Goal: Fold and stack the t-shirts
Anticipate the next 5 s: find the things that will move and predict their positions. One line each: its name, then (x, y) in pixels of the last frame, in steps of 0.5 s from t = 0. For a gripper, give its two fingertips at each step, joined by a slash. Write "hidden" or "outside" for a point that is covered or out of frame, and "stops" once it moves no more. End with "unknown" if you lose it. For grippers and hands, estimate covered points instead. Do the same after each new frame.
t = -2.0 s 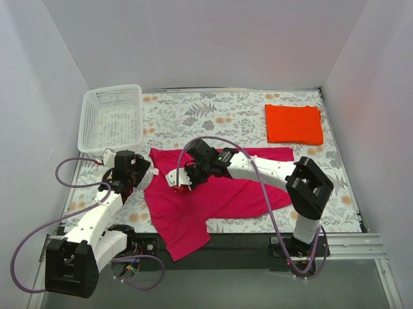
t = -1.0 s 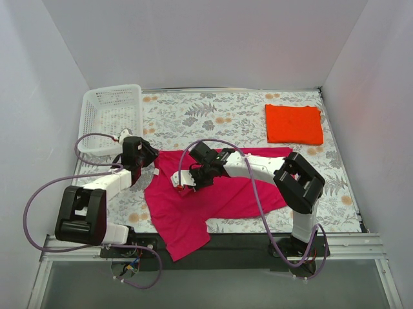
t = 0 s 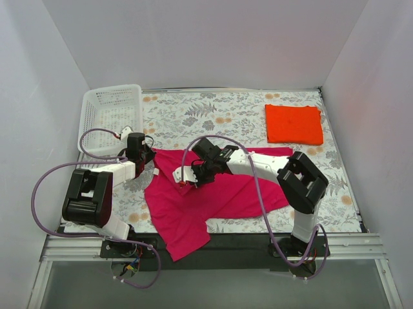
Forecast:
robot's right gripper: (197, 182)/(197, 182) (200, 182)/(200, 181) (203, 183)/(200, 174) (187, 204)/(183, 197) (188, 193)/(185, 185) (191, 184)/(190, 183) (177, 186)/(177, 185) (181, 182)/(181, 179) (194, 188)/(192, 181) (204, 173)/(205, 169) (203, 185)/(204, 181)

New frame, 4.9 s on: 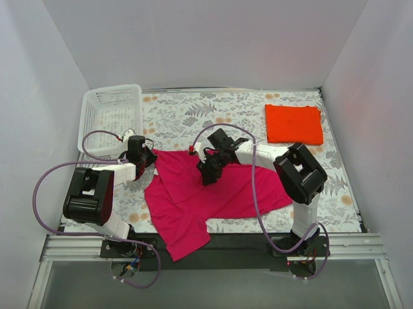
magenta t-shirt: (210, 191) (210, 191) (210, 191) (210, 191) (210, 191) (210, 191) (210, 191) (222, 188) (228, 187) stops
robot's left gripper: (152, 156)/(155, 154) (152, 156)/(155, 154) (152, 155)/(154, 154) (147, 154)/(154, 149) (145, 162)/(154, 154) (150, 160)/(158, 153) (146, 157)/(154, 149) (147, 157)/(155, 150) (162, 145)/(168, 141) (171, 145)/(177, 142) (167, 145)/(172, 143)
robot's right gripper: (203, 185)/(205, 180) (202, 186)/(202, 185) (207, 187)/(207, 186) (208, 187)/(210, 180) (261, 152)/(267, 144) (295, 155)/(305, 155) (283, 151)/(290, 151) (302, 155)/(302, 155) (305, 155)/(305, 155) stops

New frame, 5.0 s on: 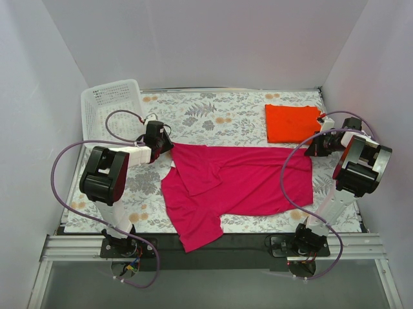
robot's left gripper: (168, 145)/(172, 143) (168, 142)/(170, 141) (160, 151)/(168, 143) (163, 144)/(173, 137) (170, 142)/(174, 140) (164, 141)/(166, 139) (158, 141)/(166, 137) (166, 144)/(172, 142) (170, 143)/(172, 142) (167, 145)/(173, 142) (169, 143)/(175, 141)

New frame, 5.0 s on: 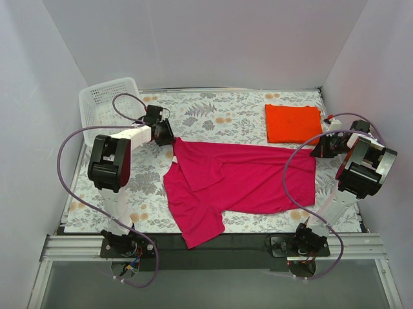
robot's left gripper: (169, 143)/(175, 141) (166, 145)/(168, 145) (160, 147)/(162, 147) (159, 143)/(165, 140) (171, 146)/(176, 143) (174, 147)/(176, 146) (169, 147)/(171, 147) (166, 137)/(173, 133) (159, 153)/(172, 147) (166, 185)/(176, 176) (164, 184)/(176, 176)
robot's right gripper: (311, 155)/(312, 155) (311, 155)/(312, 155) (311, 155)/(311, 155) (312, 154)/(312, 153) (311, 154)/(312, 154) (311, 154)/(312, 154) (313, 154)/(313, 154) (311, 154)/(316, 153) (314, 153)/(326, 146) (264, 201)/(260, 184) (235, 226)/(226, 213)

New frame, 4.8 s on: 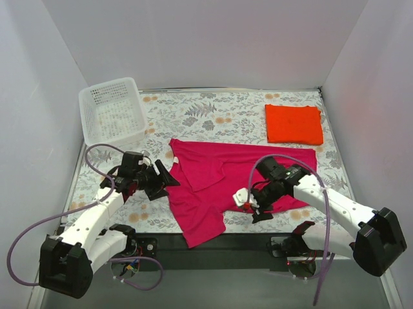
magenta t-shirt: (231, 184) (231, 184) (231, 184) (231, 183) (231, 183) (232, 183) (233, 181) (236, 179) (240, 177) stops
robot's left gripper: (169, 193)/(179, 184) (145, 171)/(158, 161) (132, 170)/(148, 159) (125, 168)/(141, 159) (126, 168)/(142, 159) (129, 168)/(144, 159) (137, 168)/(153, 162) (169, 167)/(181, 179) (192, 186)/(194, 204) (198, 186)/(203, 203) (202, 177)/(209, 192)
robot's right gripper: (251, 222)/(244, 209) (212, 243)/(203, 233) (206, 244)/(200, 235) (204, 248)/(198, 239) (203, 242)/(198, 234) (200, 235)/(199, 233) (201, 223)/(201, 222) (207, 207)/(207, 207) (211, 188)/(210, 187) (210, 182)/(209, 181) (209, 182)/(209, 181)

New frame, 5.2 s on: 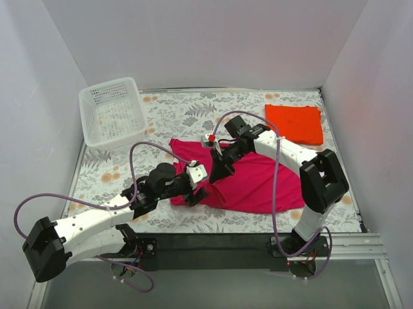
robot's left gripper: (203, 179)/(210, 194) (206, 181)/(212, 194) (206, 183)/(207, 185) (195, 184)/(197, 187) (193, 186)/(194, 189) (193, 189)/(194, 192) (193, 190)/(194, 192) (192, 190)/(193, 193) (192, 190)/(193, 192) (191, 189)/(192, 191) (184, 187)/(185, 189)
robot's right gripper: (209, 182)/(209, 182) (210, 182)/(209, 181) (210, 182)/(209, 181) (255, 188)/(254, 175) (298, 206)/(298, 194) (300, 207)/(300, 196) (302, 202)/(302, 193) (304, 198)/(304, 189) (303, 198)/(303, 191) (307, 189)/(307, 188) (311, 188)/(312, 188)

